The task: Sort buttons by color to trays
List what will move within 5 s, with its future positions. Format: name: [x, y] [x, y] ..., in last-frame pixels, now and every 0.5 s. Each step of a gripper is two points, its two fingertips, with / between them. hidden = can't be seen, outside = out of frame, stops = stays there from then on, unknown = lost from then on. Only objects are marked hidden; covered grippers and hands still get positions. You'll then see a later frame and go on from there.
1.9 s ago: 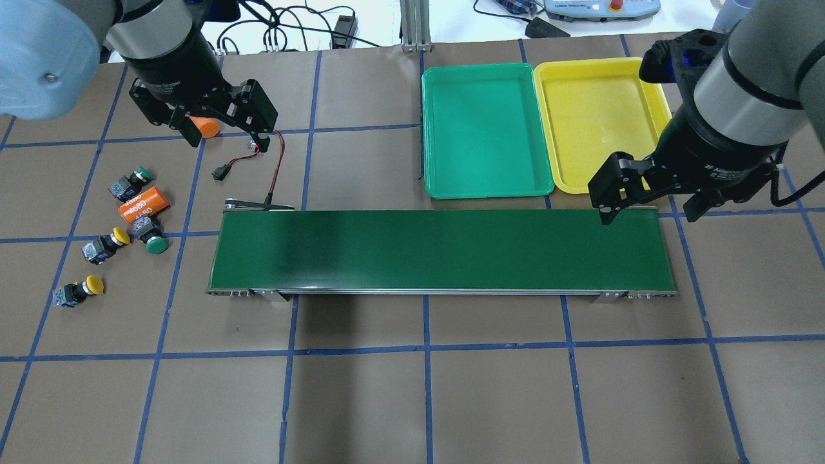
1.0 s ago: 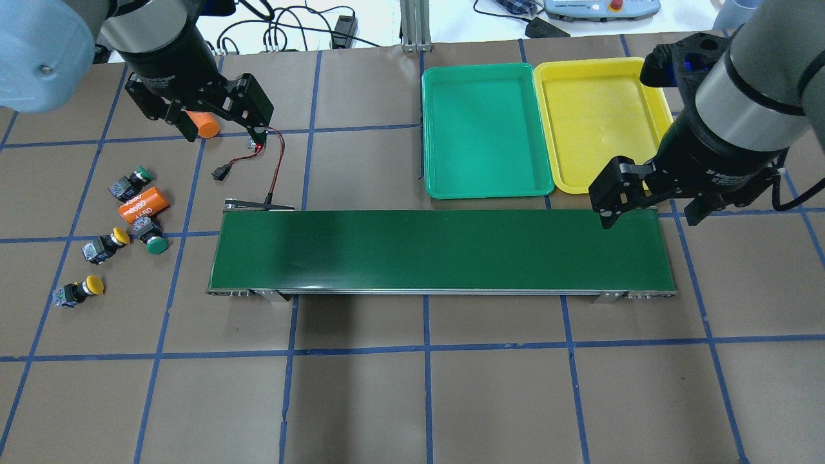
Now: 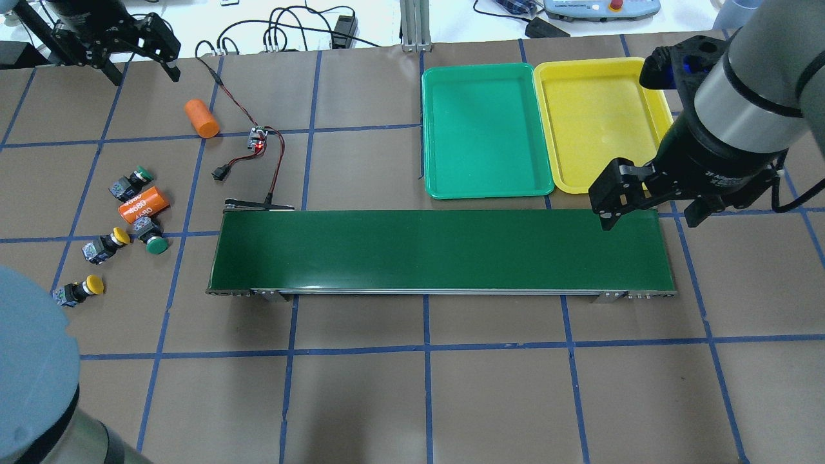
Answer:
plain orange cylinder: [201, 117] [201, 117] [201, 117] [201, 117] [197, 119] [189, 124] [189, 139] [221, 194] [246, 223] [260, 245] [271, 250]
robot's left gripper: [115, 85]/[164, 80] [139, 96]/[181, 86] [164, 109]/[201, 93] [178, 122]/[213, 104] [188, 126]/[215, 113] [191, 128]/[210, 117] [177, 157]/[196, 140] [218, 213]/[234, 193] [243, 244]/[256, 222] [245, 252]/[260, 231] [230, 248]/[258, 209]

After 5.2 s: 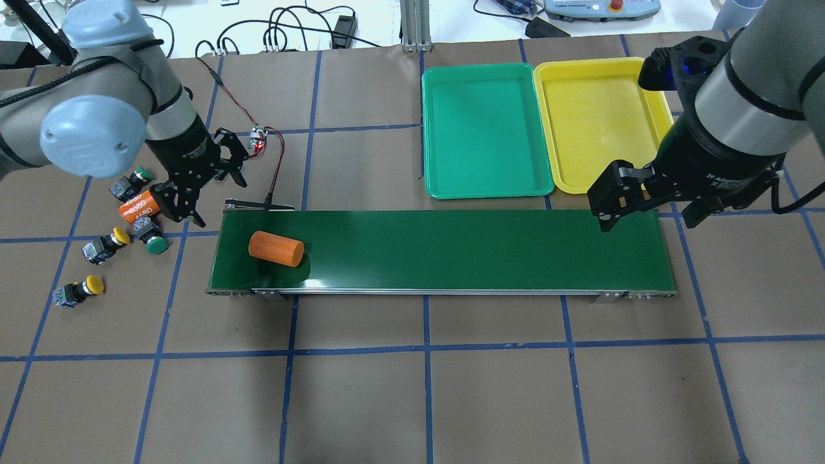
plain orange cylinder: [276, 249] [288, 242] [295, 244] [304, 245] [314, 245] [324, 245] [334, 245] [342, 245] [352, 246] [363, 246] [374, 245]
orange cylinder marked 4680: [143, 205] [143, 205] [143, 205] [143, 205] [143, 205] [143, 205] [144, 203] [147, 196] [180, 196] [225, 212] [251, 236]
robot's left gripper: [205, 225]/[241, 188] [105, 190]/[156, 170] [68, 167]/[114, 171] [86, 180]/[120, 194] [119, 195]/[147, 211] [132, 192]/[159, 210] [138, 196]/[161, 213] [146, 192]/[160, 203] [187, 179]/[200, 194] [240, 209]/[248, 230] [253, 226]/[260, 247]

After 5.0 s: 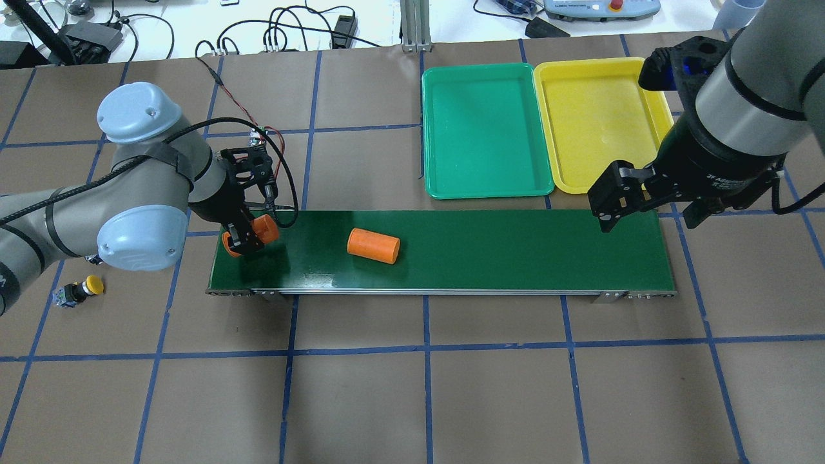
plain orange cylinder: [374, 245] [383, 246] [391, 246] [399, 246] [410, 246] [422, 246] [429, 246] [439, 246] [452, 246] [463, 246] [473, 246]
orange cylinder marked 4680: [250, 236] [266, 241] [275, 241] [283, 241] [293, 241] [305, 241] [312, 241] [322, 241] [335, 241] [345, 241] [354, 241]
green push button: hidden hidden hidden hidden [156, 240] [156, 240] [156, 240] [167, 233] [197, 217] [257, 224] [274, 232]
robot's left gripper: [253, 225]/[259, 247] [253, 209]/[268, 248] [171, 189]/[203, 214] [113, 210]/[151, 220] [109, 231]/[153, 216] [124, 246]/[165, 225] [137, 251]/[172, 234] [150, 242]/[167, 233] [192, 226]/[209, 214] [252, 233]/[268, 220] [255, 244]/[277, 224]

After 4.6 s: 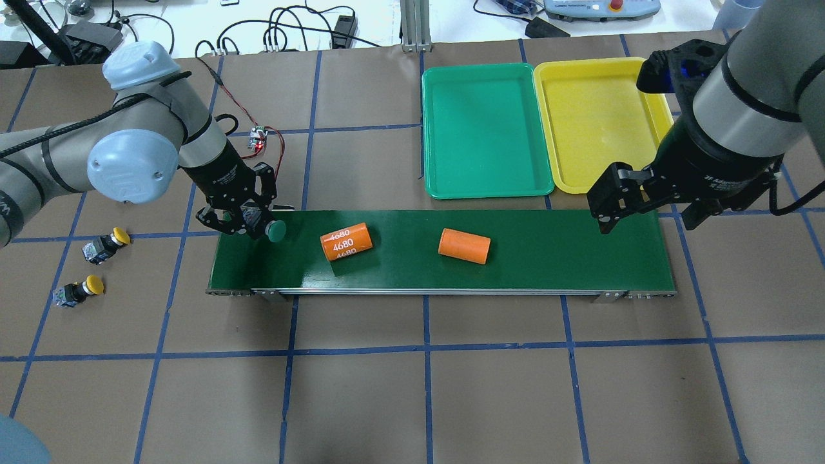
plain orange cylinder: [464, 246] [474, 246] [484, 246] [493, 246] [503, 246] [511, 246] [521, 246] [530, 246] [538, 246] [552, 246] [562, 246]
orange cylinder marked 4680: [346, 241] [355, 241] [365, 241] [374, 241] [384, 241] [392, 241] [401, 242] [410, 242] [418, 242] [431, 242] [442, 242]
green push button: [263, 224] [275, 232] [288, 241] [297, 242] [307, 242] [314, 242] [323, 242] [332, 242] [339, 242] [352, 242] [362, 242]
green push button: hidden hidden [132, 183] [132, 183] [132, 183] [132, 183] [133, 181] [137, 178] [168, 187] [230, 215] [251, 230]
robot's left gripper: [254, 235]/[270, 221] [253, 242]/[277, 222] [160, 202]/[205, 176] [99, 167]/[141, 166] [100, 168]/[124, 184] [116, 178]/[135, 195] [129, 184]/[139, 194] [137, 180]/[145, 190] [183, 190]/[189, 203] [230, 216]/[235, 232] [253, 227]/[258, 245]

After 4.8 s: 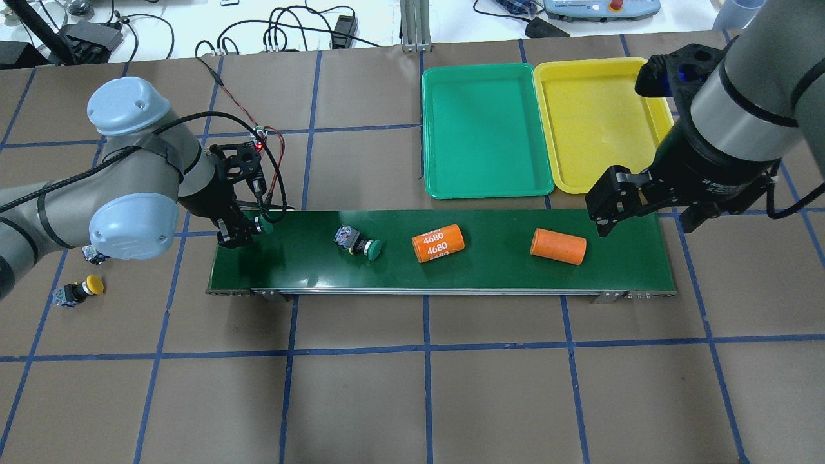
plain orange cylinder: [558, 246] [569, 246] [579, 246] [590, 246] [600, 246] [611, 246] [621, 246] [632, 246] [642, 246] [652, 246] [663, 245]
orange cylinder marked 4680: [438, 242] [448, 242] [458, 242] [468, 242] [478, 242] [488, 242] [498, 242] [508, 242] [518, 242] [528, 242] [539, 242]
green push button: [358, 242] [368, 242] [378, 242] [388, 242] [397, 242] [406, 242] [416, 242] [426, 242] [436, 242] [445, 242] [456, 242]
green push button: [246, 229] [261, 231] [277, 233] [287, 233] [296, 233] [306, 233] [316, 233] [326, 233] [335, 233] [344, 233] [354, 233]
yellow push button: [106, 245] [106, 245] [106, 245] [106, 245] [106, 245] [106, 245] [104, 241] [131, 229] [205, 221] [249, 235] [272, 238]
robot's left gripper: [245, 225]/[249, 242] [250, 206]/[260, 244] [140, 171]/[156, 206] [81, 195]/[93, 224] [98, 213]/[107, 242] [104, 227]/[116, 256] [109, 240]/[114, 253] [127, 217]/[132, 232] [211, 218]/[214, 235] [260, 226]/[264, 245] [218, 191]/[227, 233]

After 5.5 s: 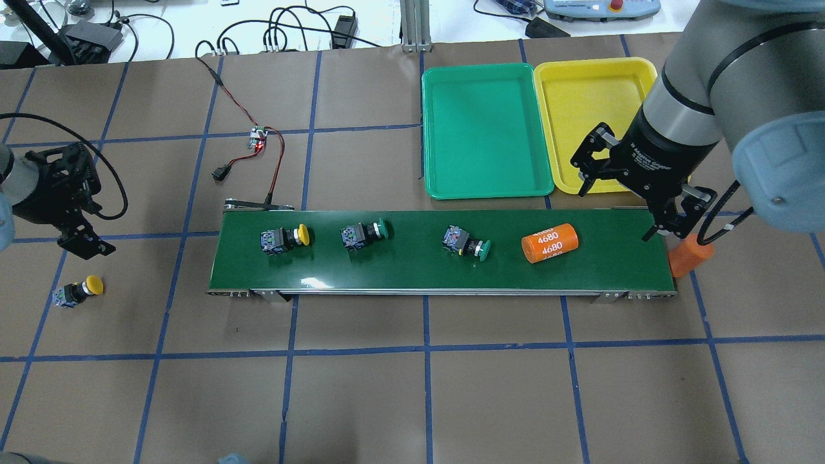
plain orange cylinder: [691, 255] [719, 284] stops
orange cylinder marked 4680: [549, 242] [560, 242] [569, 242] [578, 242] [591, 242] [604, 241] [611, 240] [618, 239] [629, 238] [635, 237] [644, 236]
green push button: [467, 242] [476, 242] [485, 242] [494, 242] [506, 242] [518, 242] [525, 242] [528, 226] [525, 183] [517, 165] [503, 160]
green push button: [365, 233] [374, 233] [383, 233] [391, 233] [403, 233] [414, 233] [421, 233] [429, 233] [441, 233] [447, 233] [456, 233]
yellow push button: [285, 238] [294, 238] [304, 238] [311, 238] [322, 238] [334, 238] [340, 238] [348, 238] [360, 238] [366, 238] [375, 238]
yellow push button: [79, 291] [79, 291] [79, 291] [79, 291] [103, 257] [173, 224] [233, 224] [256, 231] [273, 237] [282, 238] [290, 238]
robot's left gripper: [101, 212]/[114, 249] [60, 246]/[69, 284] [67, 268]/[73, 304] [84, 281]/[89, 307] [86, 259]/[90, 275] [178, 212]/[180, 231] [248, 221]/[252, 239] [258, 218]/[265, 246] [257, 172]/[285, 209] [242, 176]/[296, 191] [204, 187]/[267, 198]
robot's right gripper: [587, 194]/[645, 234] [563, 188]/[606, 232] [512, 193]/[545, 236] [501, 197]/[526, 240] [502, 211]/[523, 253] [505, 224]/[524, 265] [510, 230]/[525, 261] [519, 216]/[531, 241] [513, 170]/[524, 196] [495, 151]/[505, 175] [487, 148]/[498, 174]

